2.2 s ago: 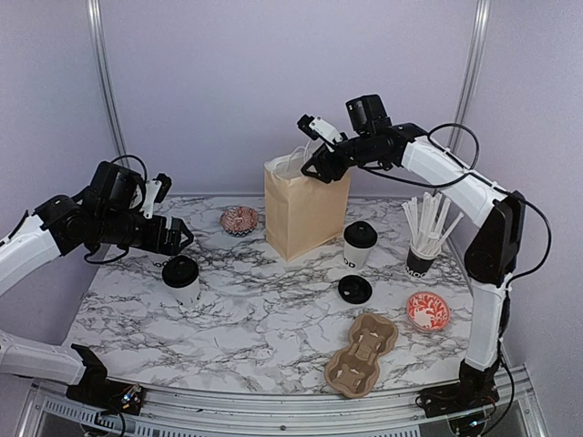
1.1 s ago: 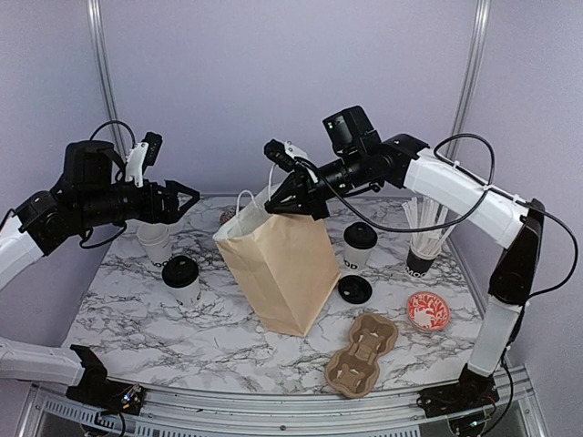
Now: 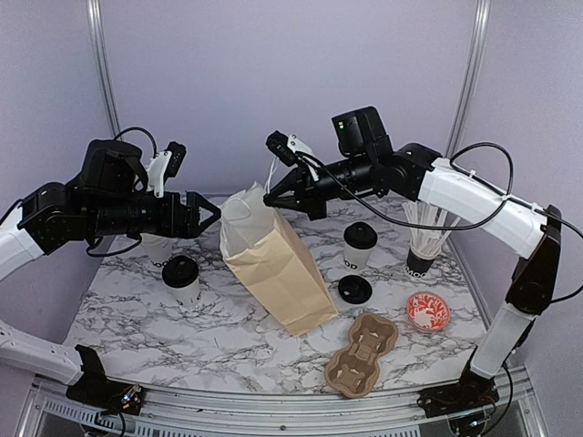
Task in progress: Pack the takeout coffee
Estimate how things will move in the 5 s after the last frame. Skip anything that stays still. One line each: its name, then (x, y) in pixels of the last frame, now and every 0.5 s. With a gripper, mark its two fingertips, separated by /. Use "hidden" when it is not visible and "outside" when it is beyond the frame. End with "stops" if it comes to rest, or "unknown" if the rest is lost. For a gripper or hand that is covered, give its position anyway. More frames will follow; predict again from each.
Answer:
brown paper bag with white handles: (275, 261) (281, 267) (294, 270) (289, 272) (294, 275) (292, 272) (270, 270) (257, 276) (258, 278) (257, 284) (254, 284)
robot's left gripper: (188, 212)/(220, 214) (209, 238)/(241, 242) (238, 235)/(271, 239) (238, 227)/(272, 230) (261, 226)/(297, 233) (269, 222)/(282, 226) (261, 212)/(261, 212) (254, 224)/(254, 224) (255, 229)/(255, 229) (254, 233)/(254, 233) (252, 233)/(252, 233)
robot's right gripper: (266, 201)/(266, 201) (277, 216)/(277, 213) (281, 226)/(281, 223) (296, 213)/(297, 203) (304, 211)/(305, 201) (312, 204)/(314, 194) (334, 223)/(334, 204) (365, 320)/(360, 304) (370, 347)/(359, 330) (371, 354)/(357, 339) (369, 360)/(356, 349)

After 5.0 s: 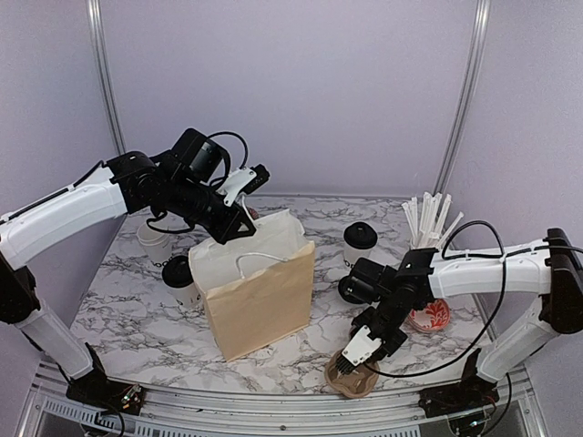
brown paper bag with white handles: (254, 284) (251, 284) (253, 285) (261, 296) (269, 308) (274, 314) (272, 309) (264, 293) (253, 279) (276, 284) (283, 286)
brown cardboard cup carrier: (362, 355) (356, 351) (343, 256) (314, 214) (287, 211) (273, 241) (268, 259) (267, 271) (263, 263) (276, 268) (278, 272)
robot's left gripper: (252, 232)/(252, 233) (252, 233)/(253, 233) (250, 231)/(250, 231) (260, 243)/(260, 243) (271, 254)/(271, 254) (277, 257)/(277, 257) (274, 253)/(278, 256) (245, 207)/(263, 214) (235, 204)/(253, 210) (266, 223)/(282, 224) (270, 229)/(287, 226)
robot's right gripper: (369, 360)/(356, 349) (362, 354)/(353, 346) (348, 275)/(341, 262) (344, 191)/(338, 176) (301, 228)/(292, 215) (289, 244)/(280, 232) (287, 273)/(280, 262) (281, 281)/(276, 270) (270, 270)/(268, 259) (290, 273)/(288, 262) (288, 280)/(287, 270)

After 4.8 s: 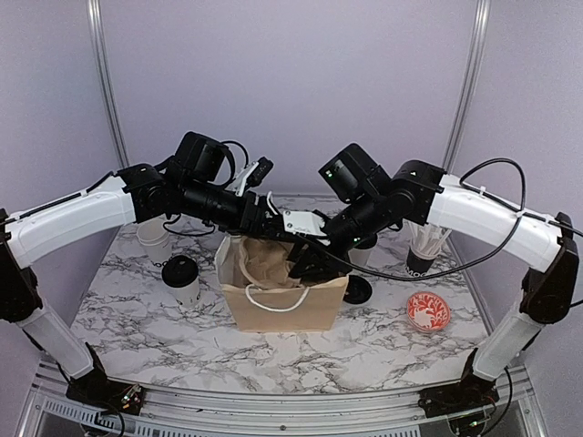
brown cardboard cup carrier: (278, 269) (278, 276) (281, 283) hidden hidden hidden hidden (281, 317) hidden hidden (282, 303)
robot's left gripper: (274, 230)/(288, 229) (269, 227)/(287, 224) (266, 229)/(285, 226) (266, 230)/(285, 229) (262, 232)/(283, 234) (262, 231)/(283, 234) (259, 231)/(284, 242) (252, 208)/(274, 230) (258, 193)/(274, 204) (268, 185)/(268, 185) (289, 221)/(290, 222)
robot's right gripper: (291, 275)/(290, 264) (289, 281)/(288, 271) (290, 289)/(289, 279) (294, 297)/(290, 275) (306, 245)/(303, 220) (277, 246)/(276, 228) (286, 210)/(286, 210) (285, 200)/(285, 200) (284, 201)/(284, 201) (281, 199)/(283, 193) (335, 173)/(340, 154)

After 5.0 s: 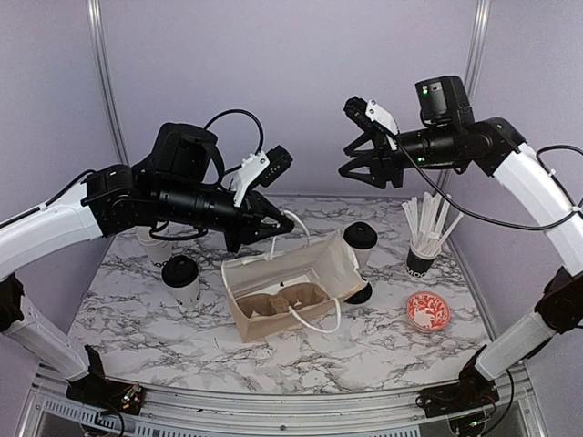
brown paper bag with white handles: (290, 287) (297, 355) (294, 315) (288, 293) (283, 280) (276, 255) (269, 265) (268, 270) (268, 270) (269, 300) (273, 339)
brown cardboard cup carrier: (282, 303) hidden (289, 316) hidden hidden hidden hidden hidden hidden hidden (273, 325)
robot's left gripper: (292, 227)/(292, 228) (314, 321)/(314, 321) (304, 251)/(304, 251) (277, 192)/(277, 192) (275, 191)/(275, 191) (269, 148)/(270, 148) (251, 154)/(269, 165) (218, 161)/(247, 185) (248, 192)/(264, 214) (270, 237)/(271, 237) (278, 313)/(278, 314)
robot's right gripper: (341, 172)/(346, 154) (358, 193)/(365, 176) (361, 190)/(366, 172) (353, 240)/(342, 201) (288, 275)/(277, 243) (273, 178)/(273, 178) (266, 197)/(266, 174) (323, 227)/(314, 172) (345, 227)/(339, 179) (348, 233)/(342, 185) (347, 238)/(343, 192)

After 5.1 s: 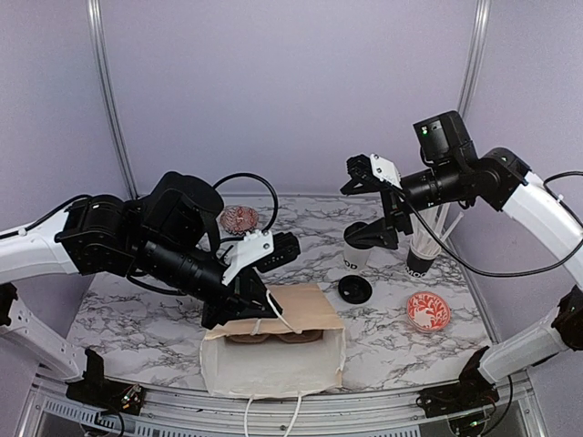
brown paper bag with white handles: (274, 342) (277, 300) (271, 277) (269, 272) (271, 251) (273, 246) (273, 256) (272, 275) (274, 303) (281, 342) (284, 359)
brown cardboard cup carrier: (273, 326) (273, 314) hidden hidden hidden hidden hidden hidden hidden hidden (283, 338)
robot's left gripper: (279, 314)/(279, 314) (284, 263)/(284, 263) (259, 200)/(260, 200) (252, 189)/(260, 196) (259, 155)/(259, 155) (255, 126)/(255, 126) (231, 194)/(254, 222) (232, 183)/(252, 215) (263, 192)/(266, 199) (300, 273)/(300, 273) (298, 308)/(298, 308)
robot's right gripper: (347, 238)/(343, 192) (346, 238)/(344, 194) (346, 244)/(334, 197) (282, 261)/(274, 233) (271, 177)/(271, 177) (277, 138)/(277, 138) (304, 250)/(297, 206) (348, 219)/(341, 171) (349, 222)/(343, 178) (351, 212)/(352, 174) (350, 215)/(352, 177)

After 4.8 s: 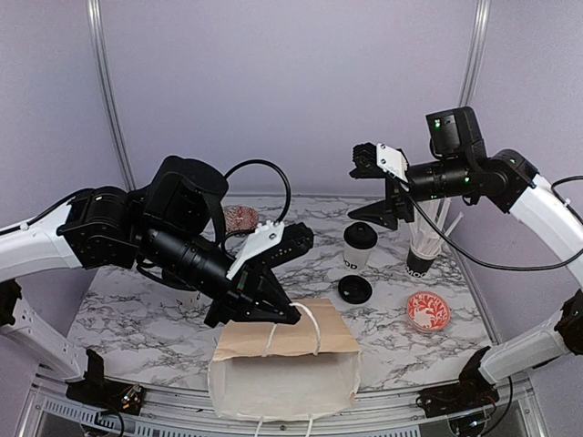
brown paper bag with white handles: (285, 362) (283, 333) (283, 292) (283, 292) (283, 292) (283, 292) (283, 292) (283, 292) (283, 292) (283, 291) (283, 280)
white coffee cup with black lid: (359, 246) (359, 246) (359, 246) (359, 246) (359, 246) (359, 246) (359, 246) (360, 234) (358, 183) (340, 212) (320, 228)
robot's left gripper: (297, 317)/(297, 318) (290, 229)/(290, 229) (273, 202)/(276, 206) (257, 199)/(274, 219) (255, 204)/(272, 224) (255, 209)/(272, 229) (255, 209)/(272, 230) (254, 208)/(271, 229) (242, 218)/(262, 237) (255, 241)/(258, 244) (266, 230)/(266, 230)
robot's right gripper: (350, 214)/(352, 176) (347, 210)/(352, 177) (349, 201)/(359, 181) (352, 233)/(363, 210) (356, 237)/(367, 217) (356, 242)/(365, 225) (358, 244)/(366, 228) (359, 236)/(366, 222) (380, 176)/(383, 151) (375, 217)/(364, 181) (345, 231)/(333, 196)

